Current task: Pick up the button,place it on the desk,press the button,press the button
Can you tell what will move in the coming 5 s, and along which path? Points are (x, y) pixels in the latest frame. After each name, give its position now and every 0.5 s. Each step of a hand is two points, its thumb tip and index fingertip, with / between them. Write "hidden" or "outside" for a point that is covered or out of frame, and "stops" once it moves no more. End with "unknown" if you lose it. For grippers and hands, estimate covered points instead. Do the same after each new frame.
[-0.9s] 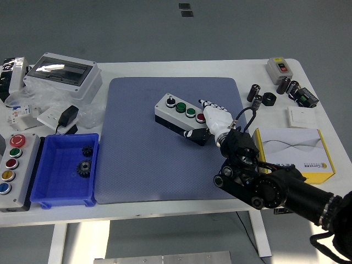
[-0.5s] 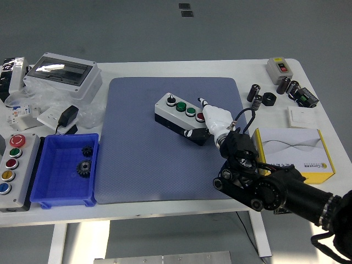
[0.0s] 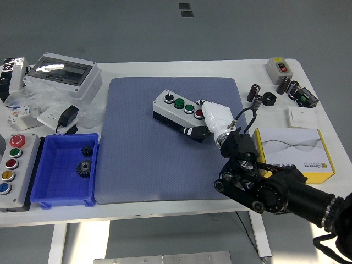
grey four-button control box: (181, 116) (178, 107) (172, 144) (175, 151) stops
white five-fingered robot hand: (182, 130)/(197, 102) (179, 123)/(194, 94) (182, 160)/(179, 125) (183, 166)/(181, 132) (184, 167)/(183, 133) (188, 165)/(182, 133) (190, 162)/(184, 128) (193, 157)/(188, 120) (199, 141)/(195, 106) (202, 146)/(197, 124) (202, 149)/(195, 137)

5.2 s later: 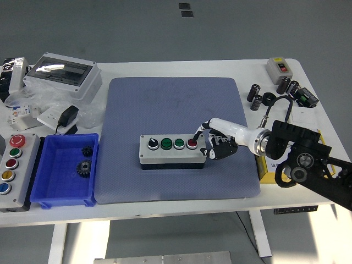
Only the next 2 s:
white five-fingered robot hand: (201, 150)/(194, 141) (200, 153)/(194, 144) (193, 136)/(185, 124) (221, 91)/(220, 74) (250, 75)/(262, 57)

